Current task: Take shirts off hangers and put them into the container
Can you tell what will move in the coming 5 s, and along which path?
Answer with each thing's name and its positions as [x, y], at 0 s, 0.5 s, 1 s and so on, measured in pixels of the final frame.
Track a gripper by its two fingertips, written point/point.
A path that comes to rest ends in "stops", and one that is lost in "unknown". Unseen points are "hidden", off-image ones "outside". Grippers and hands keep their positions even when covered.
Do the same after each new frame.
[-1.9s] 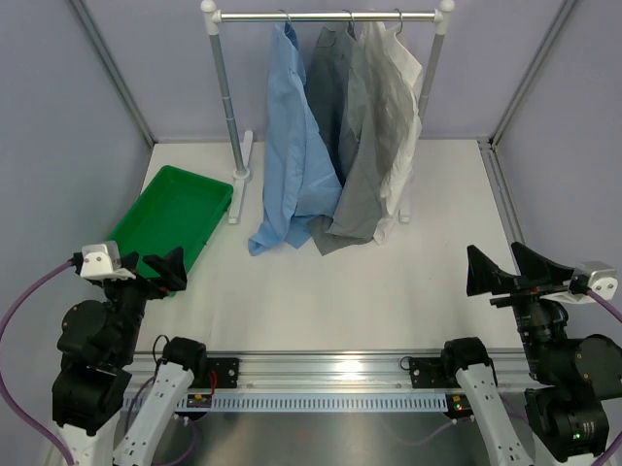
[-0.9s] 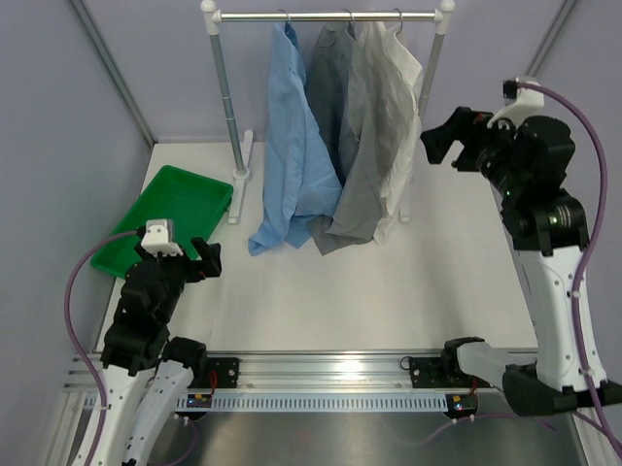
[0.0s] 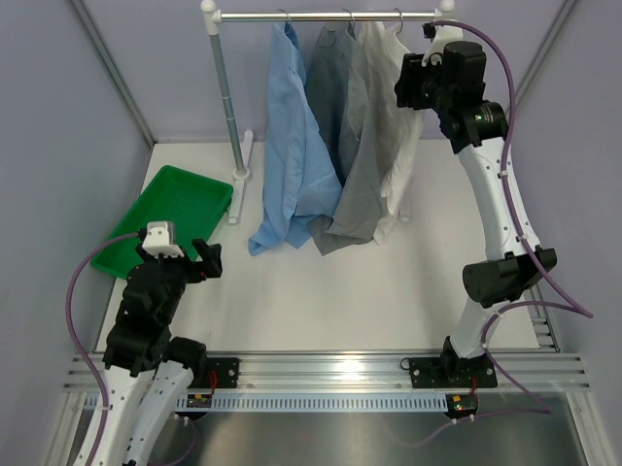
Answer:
white shirt: [391, 124] [393, 124] [395, 118] [400, 147] [411, 164] [433, 176] [444, 178] [411, 211] [379, 263] [358, 280] [354, 281]
cream hanger with metal hook: [397, 50] [398, 50] [403, 42] [405, 85] [429, 106] [469, 105] [458, 108] [403, 157] [337, 220] [307, 241] [296, 240]
robot's left gripper: [183, 247]/[219, 244] [183, 247]/[219, 245] [184, 248]/[220, 245] [184, 248]/[220, 245] [184, 248]/[220, 246] [184, 248]/[219, 246] [184, 248]/[220, 246] [185, 248]/[220, 246] [189, 232]/[225, 234] [217, 210]/[246, 217] [277, 212]/[305, 221]
robot's right gripper: [397, 88]/[418, 85] [407, 86]/[409, 85] [415, 78]/[418, 77] [420, 114]/[422, 114] [439, 147]/[441, 147] [489, 157]/[493, 157] [502, 168]/[505, 166] [479, 203]/[481, 200] [400, 245]/[401, 243] [362, 252]/[363, 250] [336, 246]/[337, 245]

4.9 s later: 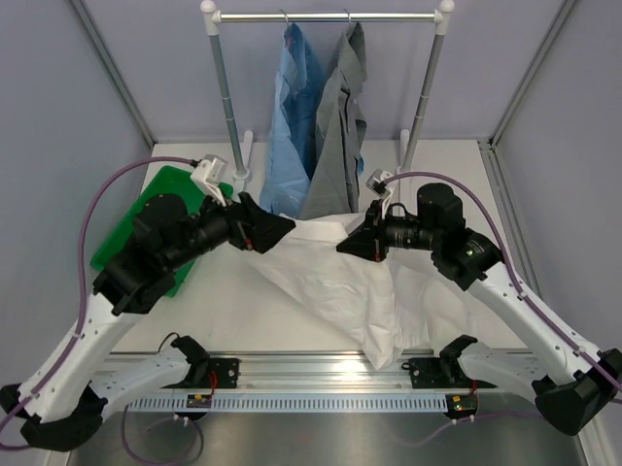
white shirt: [355, 281] [353, 281] [351, 282] [351, 282] [347, 288] [344, 293] [344, 293] [344, 293] [343, 292] stops
cream hanger with metal hook: [296, 240] [290, 240] [287, 241] [286, 241] [285, 238] [285, 236] [285, 236] [284, 235] [283, 232] [286, 229] [287, 226]
robot's left gripper: [269, 212]/[295, 221] [279, 208]/[313, 214] [283, 206]/[302, 209] [293, 204]/[295, 204] [286, 205]/[288, 206] [287, 213]/[288, 214] [289, 211]/[291, 212] [288, 209]/[289, 210] [281, 204]/[283, 205] [278, 190]/[280, 191] [274, 183]/[276, 183]
robot's right gripper: [339, 246]/[340, 244] [328, 250]/[329, 248] [326, 250]/[327, 248] [325, 249]/[326, 248] [322, 266]/[331, 247] [320, 264]/[329, 235] [307, 272]/[309, 245] [303, 270]/[302, 260] [313, 260]/[313, 259] [329, 255]/[329, 254] [343, 251]/[343, 250]

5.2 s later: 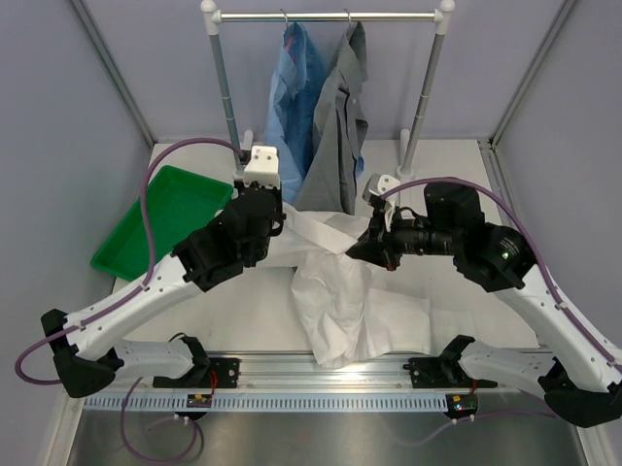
cream hanger with metal hook: [288, 225] [286, 219] [275, 227] [261, 235] [251, 239] [251, 239] [251, 238] [254, 236] [261, 236] [266, 238] [268, 241]
robot's left gripper: [268, 182]/[270, 182] [255, 174]/[257, 174] [251, 178]/[253, 178] [251, 188]/[251, 188] [251, 188]/[251, 188] [250, 186]/[250, 186] [249, 186]/[250, 186] [245, 188]/[245, 188] [226, 194]/[266, 190] [215, 213]/[255, 212] [240, 229]/[257, 229]
robot's right gripper: [349, 251]/[349, 251] [350, 261]/[350, 261] [327, 282]/[331, 273] [330, 270]/[346, 244] [299, 261]/[321, 239] [265, 272]/[290, 250] [269, 263]/[287, 250] [284, 251]/[285, 250] [293, 252]/[294, 252] [300, 255]/[301, 254] [306, 257]/[307, 256]

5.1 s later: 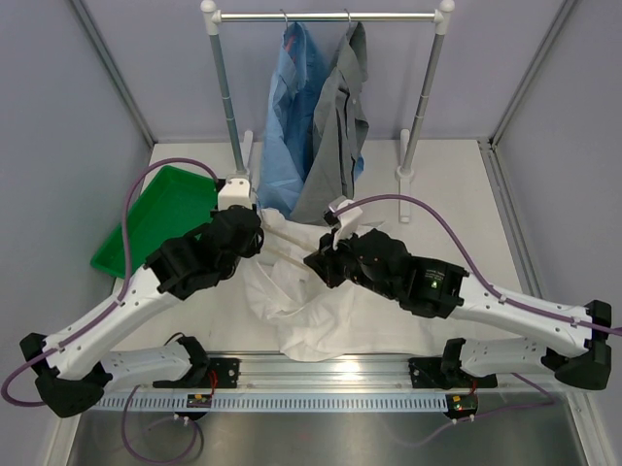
cream hanger with metal hook: [268, 242] [280, 247] [300, 254] [343, 246] [391, 233] [408, 204] [402, 162] [400, 122] [405, 81] [404, 57] [401, 60]
robot's left gripper: [244, 229]/[254, 229] [245, 224]/[245, 224] [238, 221]/[238, 221] [230, 218]/[230, 218] [224, 226]/[224, 226] [222, 230]/[222, 230] stops
robot's right gripper: [307, 257]/[308, 257] [319, 260]/[319, 259] [345, 271]/[345, 270] [379, 278]/[379, 277] [430, 256]/[432, 256] [436, 236]/[437, 235] [411, 197]/[413, 197] [416, 145]/[418, 145] [416, 95]/[418, 95] [419, 87]/[420, 87] [400, 109]/[435, 106]

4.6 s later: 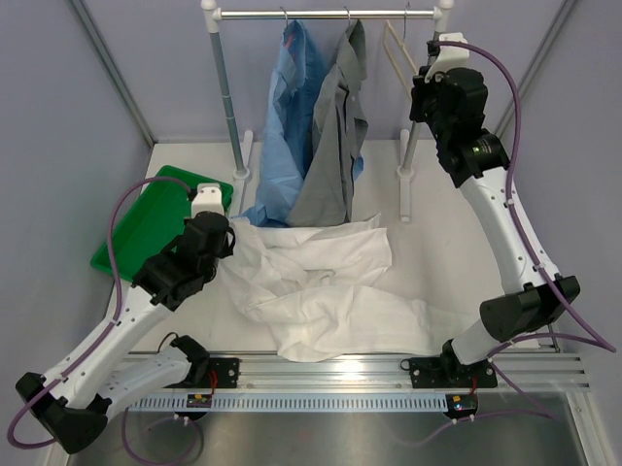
white shirt: [324, 290] [324, 290] [329, 293] [333, 296] [334, 297] [334, 297] [335, 297] [328, 296] [296, 284] [241, 258] [199, 237]
cream hanger with metal hook: [401, 57] [401, 60] [401, 65] [402, 69] stops
robot's left gripper: [218, 232]/[218, 232] [220, 233]/[220, 233] [213, 224]/[213, 224] [279, 268]/[281, 269] [260, 272]/[294, 278] [268, 278]/[300, 281] [279, 280]/[292, 281] [274, 282]/[276, 282] [238, 245]/[240, 245] [176, 204]/[178, 204] [129, 174]/[132, 173]
robot's right gripper: [417, 91]/[418, 90] [404, 109]/[446, 105] [418, 169]/[457, 164] [414, 213]/[450, 206] [408, 222]/[442, 214] [405, 228]/[438, 218] [404, 231]/[436, 220] [405, 231]/[437, 220] [406, 232]/[438, 220] [405, 234]/[437, 222] [403, 240]/[434, 226]

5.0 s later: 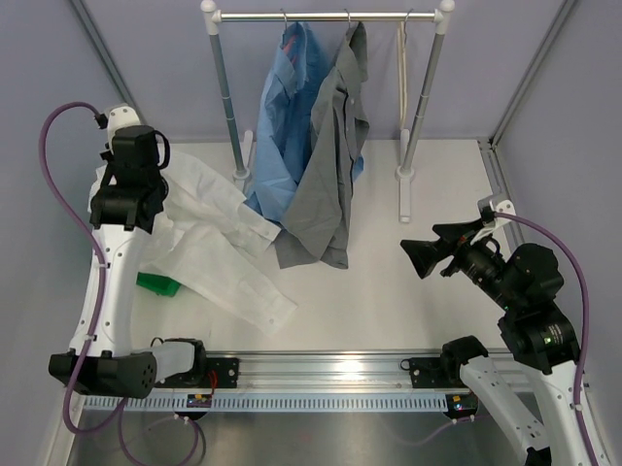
white shirt: [197, 236] [207, 245] [210, 246] [212, 247] [212, 247] [212, 247] [212, 247] [211, 246] [203, 243] [190, 233] [185, 225]
robot's left gripper: [129, 173]/[131, 172] [140, 192]/[142, 191] [158, 221]/[159, 220] [149, 232]/[170, 223] [136, 212]/[168, 196] [229, 262]/[263, 260] [264, 297]/[296, 300] [272, 298]/[288, 298] [251, 296]/[253, 296] [168, 220]/[170, 220] [99, 190]/[101, 189]

